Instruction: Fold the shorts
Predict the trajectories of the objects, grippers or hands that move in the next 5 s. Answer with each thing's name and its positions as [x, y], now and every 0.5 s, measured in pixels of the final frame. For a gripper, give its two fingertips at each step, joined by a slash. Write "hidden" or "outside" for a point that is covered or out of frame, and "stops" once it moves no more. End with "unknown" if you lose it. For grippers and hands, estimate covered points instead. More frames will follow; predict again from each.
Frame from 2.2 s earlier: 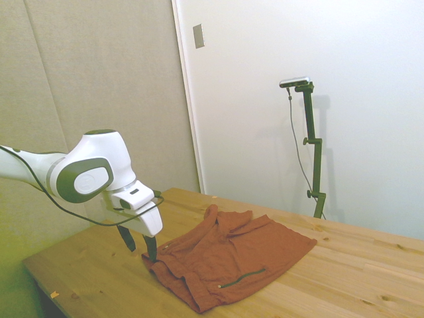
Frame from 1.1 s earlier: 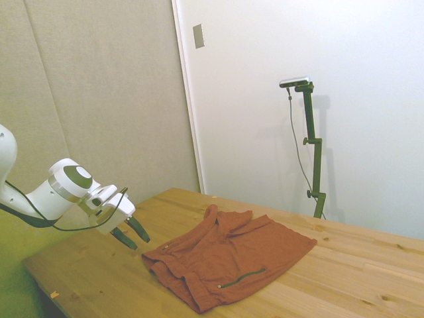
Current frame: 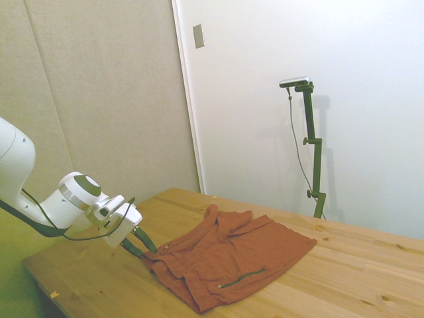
rust-brown shorts: [227, 256] [227, 256] [227, 256] [227, 259] [229, 260] [236, 264] [239, 268] stops
gripper: [155, 250]/[146, 258] [152, 256]/[147, 260] [150, 261]/[149, 262] [144, 264]/[144, 264] [159, 232]/[159, 232] [187, 262]/[187, 262] outside outside/[225, 313] [243, 316]/[230, 306] [228, 235]/[212, 236] [176, 217]/[163, 228]

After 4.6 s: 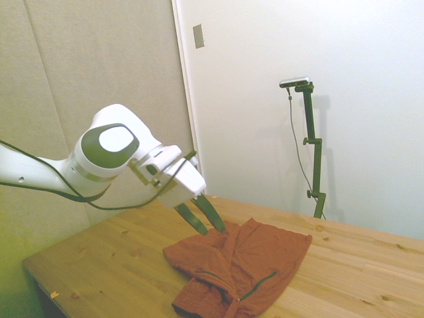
gripper: [215, 224]/[200, 228] [170, 219]/[157, 230] [165, 233]/[152, 245] [178, 239]/[166, 252] [190, 236]/[177, 247] [191, 240]/[183, 246] [188, 244]/[185, 246] [201, 225]/[201, 225] [269, 218]/[269, 218] [300, 209]/[300, 209] [309, 209]/[307, 210]

